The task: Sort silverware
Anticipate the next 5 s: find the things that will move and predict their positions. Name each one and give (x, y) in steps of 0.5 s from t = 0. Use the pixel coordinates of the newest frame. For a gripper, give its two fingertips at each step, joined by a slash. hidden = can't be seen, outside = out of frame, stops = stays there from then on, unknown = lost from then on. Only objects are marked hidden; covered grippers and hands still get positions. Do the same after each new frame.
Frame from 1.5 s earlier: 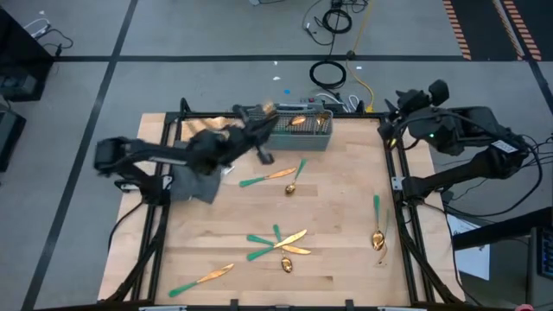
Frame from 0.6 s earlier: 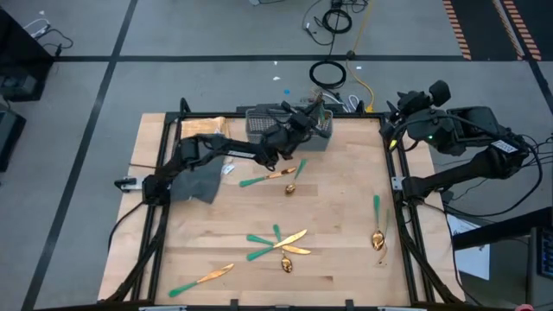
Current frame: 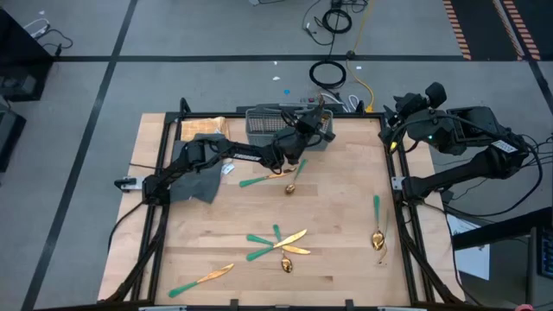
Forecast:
small green-handled gold utensil: (321, 107) (322, 114) (323, 121) (322, 126) stops
robot's left gripper: (322, 104)/(322, 104) (323, 111)/(323, 111) (327, 116)/(331, 120) (329, 112)/(333, 117) (326, 115)/(331, 122) (310, 103)/(318, 110) (298, 102)/(307, 108) (257, 160)/(267, 169) (228, 243)/(233, 254) (202, 270)/(207, 280) (191, 278)/(196, 289)
robot's right gripper: (384, 106)/(392, 98) (383, 106)/(392, 99) (381, 109)/(389, 102) (382, 110)/(390, 103) (380, 113)/(388, 105) (380, 113)/(388, 105) (382, 114)/(389, 106) (383, 116)/(390, 108) (375, 122)/(382, 114) (363, 127)/(369, 119) (356, 130)/(362, 122)

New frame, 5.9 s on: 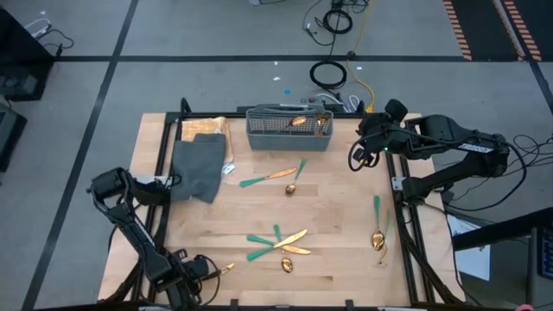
green-handled gold knife: (202, 280) (207, 271) (215, 255) (217, 244) (214, 240) (212, 239) (211, 238) (210, 237) (210, 235) (227, 229) (245, 217)
robot's left gripper: (193, 276)/(196, 285) (200, 276)/(200, 276) (209, 257)/(209, 257) (208, 244)/(210, 248) (204, 236)/(208, 244) (202, 231)/(208, 240) (205, 234)/(212, 242) (206, 233)/(211, 239) (209, 233)/(210, 234) (223, 231)/(223, 231) (247, 216)/(247, 216)
robot's right gripper: (356, 130)/(362, 122) (356, 130)/(362, 122) (356, 130)/(361, 122) (356, 131)/(361, 122) (356, 131)/(361, 122) (356, 131)/(361, 122) (355, 132)/(360, 124) (355, 132)/(361, 124) (355, 132)/(361, 124) (352, 133)/(357, 124) (333, 147)/(337, 138)

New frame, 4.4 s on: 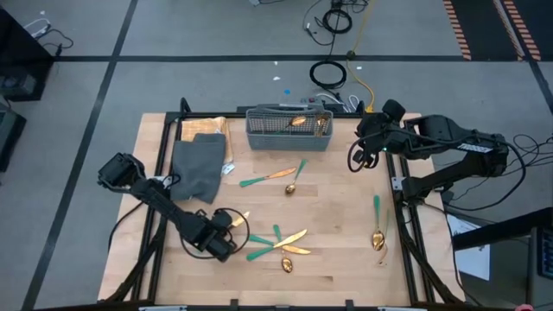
green-handled gold knife: (223, 232) (242, 219) (255, 213) (256, 212) (256, 213) (256, 212) (257, 212) (263, 210) (276, 206) stops
robot's left gripper: (221, 231)/(221, 232) (241, 222)/(241, 222) (261, 204)/(261, 204) (236, 201)/(237, 203) (206, 199)/(207, 201) (186, 198)/(187, 200) (185, 200)/(186, 203) (186, 200)/(187, 203) (192, 196)/(193, 199) (190, 197)/(190, 200) (183, 197)/(184, 199)
robot's right gripper: (355, 132)/(360, 124) (335, 145)/(338, 136) (315, 163)/(317, 154) (276, 195)/(274, 184) (254, 218)/(249, 205) (254, 216)/(250, 203) (264, 210)/(264, 209) (268, 211)/(268, 211) (286, 206)/(286, 206) (276, 212)/(273, 205) (269, 208)/(266, 199)

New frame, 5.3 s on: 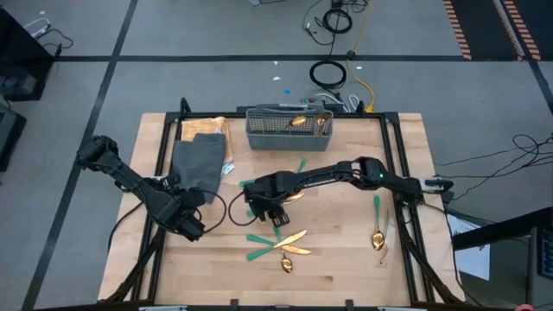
green-handled gold knife: (276, 204) (276, 205) (276, 206) (277, 198) (288, 168) (272, 135) (258, 112) (273, 97) (303, 95) (308, 108) (303, 115)
robot's left gripper: (183, 196)/(184, 199) (183, 196)/(183, 199) (183, 196)/(184, 199) (184, 198)/(185, 201) (189, 203)/(190, 205) (192, 201)/(193, 203) (196, 199)/(197, 201) (199, 201)/(200, 203) stops
robot's right gripper: (270, 212)/(266, 203) (275, 209)/(275, 208) (274, 209)/(274, 209) (276, 202)/(276, 202) (282, 168)/(282, 168) (264, 135)/(264, 135) (246, 112)/(246, 112) (268, 85)/(268, 85) (300, 90)/(300, 90) (303, 101)/(303, 101) (304, 110)/(304, 110)

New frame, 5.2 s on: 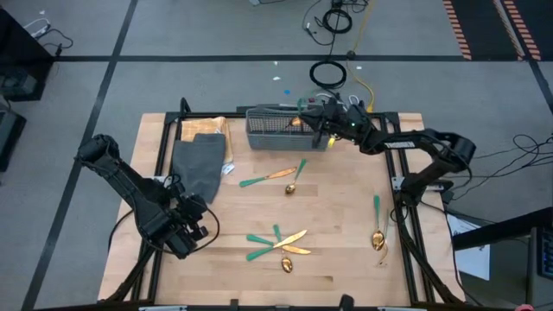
green-handled gold knife: (302, 117) (302, 117) (291, 124) (289, 128) (289, 128) (289, 128) (289, 128) (289, 128) (290, 128) (293, 130) (294, 131)
robot's right gripper: (299, 115)/(299, 115) (300, 115)/(300, 114) (300, 116)/(302, 112) (299, 164)/(299, 158) (301, 179)/(299, 172) (296, 183)/(293, 178) (295, 185)/(295, 185) (285, 177)/(283, 174) (283, 179)/(280, 173) (282, 183)/(279, 174) (274, 186)/(273, 177)

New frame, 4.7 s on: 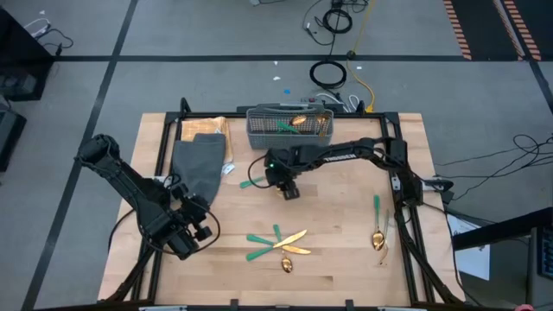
small green-handled gold spoon: (286, 178) hidden hidden hidden (278, 105) (270, 115) (269, 127) (269, 134) stops
robot's right gripper: (278, 186)/(275, 177) (273, 182)/(273, 177) (264, 180)/(264, 180) (258, 116)/(258, 116) (277, 97)/(277, 97) (266, 105)/(267, 105) (263, 115)/(265, 110) (260, 176)/(258, 168) (254, 184)/(252, 177) (258, 182)/(256, 176) (267, 184)/(267, 184)

